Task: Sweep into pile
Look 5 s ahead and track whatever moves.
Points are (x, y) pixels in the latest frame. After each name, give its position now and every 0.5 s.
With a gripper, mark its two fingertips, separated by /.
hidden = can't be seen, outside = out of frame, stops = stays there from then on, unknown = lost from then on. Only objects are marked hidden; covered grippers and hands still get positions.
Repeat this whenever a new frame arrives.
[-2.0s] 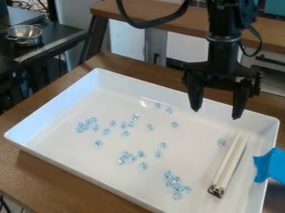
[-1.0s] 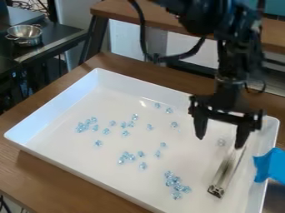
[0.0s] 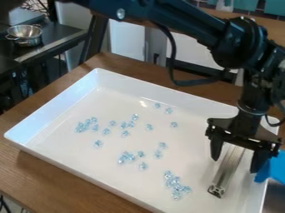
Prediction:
silver aluminium bar: (229, 165) (233, 165) (218, 153) (189, 147) (144, 133) (103, 120) (80, 117) (100, 108) (159, 121) (217, 159) (220, 178)
light blue crystal beads: (138, 145) (138, 145) (138, 145) (137, 144) (133, 144) (119, 141) (106, 138) (101, 137) stops
black robot gripper: (216, 161)/(253, 173) (224, 163)/(244, 168) (209, 152)/(228, 158) (180, 145)/(198, 151) (138, 129)/(154, 135) (100, 117)/(114, 122) (78, 113)/(92, 118) (96, 106)/(111, 111) (151, 121)/(169, 125) (205, 157)/(226, 162) (208, 175)/(230, 181)

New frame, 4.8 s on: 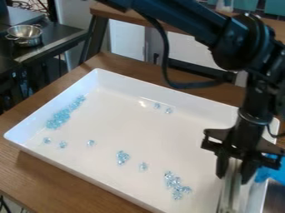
silver aluminium bar: (233, 181) (200, 174) (166, 167) (120, 147) (73, 125) (60, 125) (70, 133) (80, 142) (90, 150) (59, 137) (78, 114)
light blue crystal beads: (101, 137) (97, 135) (94, 134) (82, 128) (64, 122) (56, 123) (56, 124) (55, 125) stops
black robot gripper: (220, 178)/(243, 184) (190, 170)/(210, 176) (160, 162)/(177, 167) (117, 141)/(132, 147) (73, 119)/(86, 125) (62, 118)/(75, 125) (71, 127)/(85, 133) (80, 135)/(95, 142) (90, 143)/(105, 150) (58, 128)/(73, 135) (76, 108)/(92, 113)

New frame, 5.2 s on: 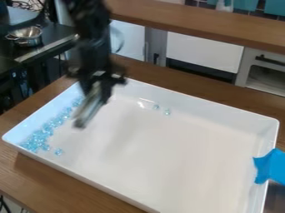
silver aluminium bar: (90, 104) (159, 106) (170, 123) (162, 124) (140, 119) (120, 113) (107, 109) (97, 111) (87, 115) (79, 120) (80, 129)
black robot gripper: (89, 99)/(104, 103) (152, 107)/(170, 110) (162, 123)/(179, 126) (154, 124)/(171, 127) (133, 119)/(149, 121) (113, 112)/(129, 114) (100, 110)/(115, 110) (90, 111)/(105, 111) (80, 114)/(96, 115) (73, 118)/(90, 120) (76, 124)/(92, 128)

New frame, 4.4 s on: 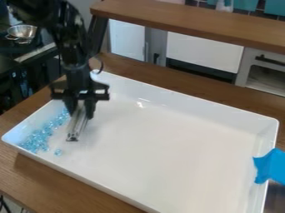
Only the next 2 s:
silver aluminium bar: (79, 118) (80, 127) (81, 137) (72, 138) (56, 134)
black robot gripper: (73, 117)/(90, 119) (76, 123)/(92, 126) (79, 129)/(94, 134) (71, 129)/(86, 134) (57, 124)/(71, 130)

